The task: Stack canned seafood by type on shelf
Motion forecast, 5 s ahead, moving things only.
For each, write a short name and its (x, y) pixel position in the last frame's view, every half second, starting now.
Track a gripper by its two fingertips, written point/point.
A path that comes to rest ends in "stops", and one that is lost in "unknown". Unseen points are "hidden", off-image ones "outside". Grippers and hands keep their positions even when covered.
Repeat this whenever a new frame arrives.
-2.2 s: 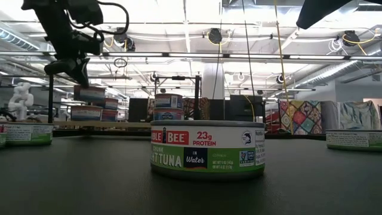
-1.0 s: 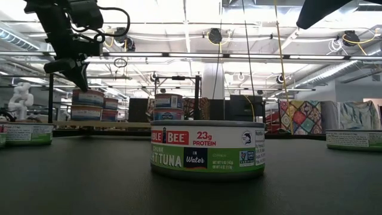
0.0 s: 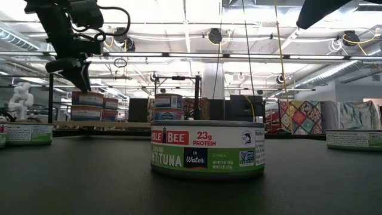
green and white tuna can: (1, 136) (1, 136) (1, 136) (1, 136) (2, 136) (5, 136) (11, 130) (21, 115) (30, 99) (50, 88) (85, 84)
left gripper: (84, 93)/(91, 91) (92, 63)/(97, 62) outside outside outside outside outside outside outside outside outside
right gripper: (303, 29)/(297, 24) (273, 26)/(267, 22) (226, 16)/(221, 11) (204, 9)/(198, 3) (201, 7)/(195, 2) (199, 6)/(194, 1) stops

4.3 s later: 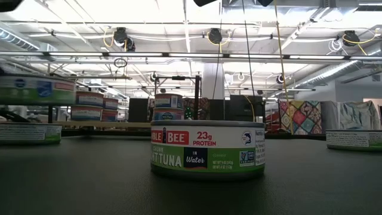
green and white tuna can: (36, 90) (71, 86) (106, 81) (129, 85) (134, 101) (135, 113) (135, 116) stops
left gripper: outside outside outside (124, 79)/(128, 77) (132, 96)/(135, 94) (133, 108)/(136, 107) (133, 111)/(136, 109) (132, 111)/(137, 109) (121, 102)/(126, 101) (85, 87)/(91, 86) (41, 93)/(50, 93)
right gripper: (199, 7)/(194, 1) (199, 8)/(193, 2) (198, 10)/(192, 4) (198, 11)/(192, 6) (199, 13)/(194, 8) (197, 20)/(192, 15) (193, 30)/(188, 25) (193, 32)/(188, 27) (192, 31)/(187, 26) (187, 33)/(182, 28) (158, 32)/(153, 26)

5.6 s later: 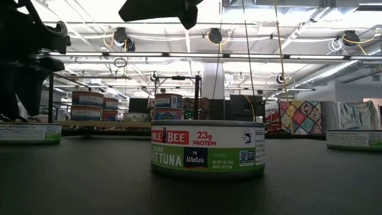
green and white tuna can: (30, 134) (30, 134) (43, 134) (70, 122) (103, 104) (119, 104) (125, 115) stops
left gripper: (13, 120)/(35, 116) (16, 134)/(36, 128) (27, 130)/(38, 126) (55, 116)/(62, 113) (92, 99)/(97, 96) (112, 99)/(116, 97) (120, 110)/(124, 108) (122, 113)/(125, 111) (121, 112)/(127, 109) (133, 90)/(145, 90) (149, 131)/(167, 123)
right gripper: (125, 22)/(119, 13) (124, 21)/(118, 13) (124, 21)/(118, 12) (128, 27)/(123, 19) (139, 40)/(133, 32) (149, 49)/(144, 42) (158, 53)/(152, 47) (159, 51)/(153, 46) (160, 53)/(155, 48) (196, 47)/(192, 43) (208, 38)/(203, 33)

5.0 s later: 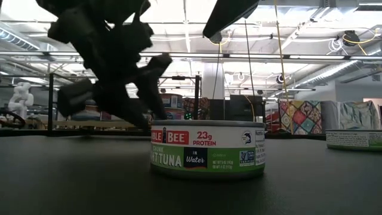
green and white tuna can: hidden hidden (173, 114) (150, 86) (135, 89) (136, 104) (136, 107) stops
left gripper: (149, 131)/(167, 123) (153, 135)/(165, 127) (152, 114)/(160, 110) (136, 80)/(141, 77) (129, 83)/(133, 81) (133, 99)/(136, 97) (133, 104)/(137, 102) (135, 106)/(138, 105) (135, 101)/(140, 100) (137, 73)/(143, 71) (141, 29)/(147, 25)
right gripper: (208, 38)/(203, 33) (208, 39)/(204, 35) (209, 39)/(204, 35) (210, 40)/(206, 36) (207, 50)/(202, 46) (220, 52)/(216, 48) (225, 52)/(221, 47) (227, 52)/(223, 47) (227, 52)/(223, 47) (227, 50)/(222, 46) (223, 43)/(219, 38)

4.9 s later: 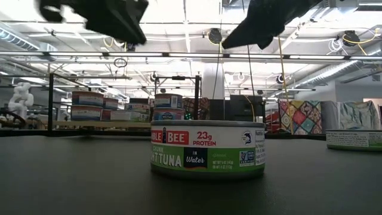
green and white tuna can: (208, 150) (208, 150) (208, 150) (208, 150) (209, 142) (203, 95) (164, 79) (128, 83) (123, 102) (126, 105) (127, 106)
left gripper: (139, 45)/(146, 42) (138, 38)/(163, 26) (130, 78)/(188, 56) (128, 152)/(179, 125) (156, 132)/(175, 119) (172, 82)/(180, 75) (147, 70)/(152, 65) (120, 77)/(124, 75) (118, 95)/(122, 93) (120, 99)/(124, 97) (126, 90)/(130, 88)
right gripper: (226, 49)/(221, 44) (226, 27)/(222, 22) (236, 11)/(231, 5) (235, 11)/(230, 5) (235, 11)/(230, 5) (235, 11)/(230, 5) (235, 14)/(231, 8) (235, 16)/(231, 10) (235, 16)/(231, 10) (235, 16)/(231, 10) (245, 35)/(241, 30)

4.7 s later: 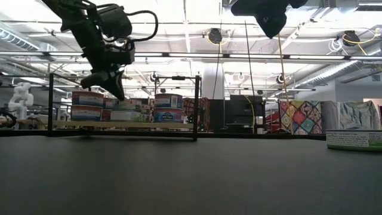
green and white tuna can: (357, 140) (357, 140) (357, 140) (351, 141) (343, 141) (294, 142) (246, 143) (238, 144) (240, 143) (228, 133) (209, 98)
left gripper: (121, 101)/(125, 99) (130, 82)/(133, 81) (138, 64)/(142, 62) (136, 50)/(141, 47) (132, 37)/(137, 32) (141, 49)/(148, 42) (199, 69)/(210, 55) (212, 133)/(232, 112) (207, 140)/(220, 126) (204, 126)/(211, 116) (190, 89)/(196, 82)
right gripper: (235, 16)/(231, 10) (251, 47)/(247, 43) (267, 79)/(263, 77) (300, 105)/(295, 103) (338, 130)/(332, 128) (315, 143)/(308, 140) (286, 147)/(281, 141) (273, 136)/(267, 130) (272, 136)/(266, 130) (276, 133)/(270, 128) (288, 129)/(282, 124)

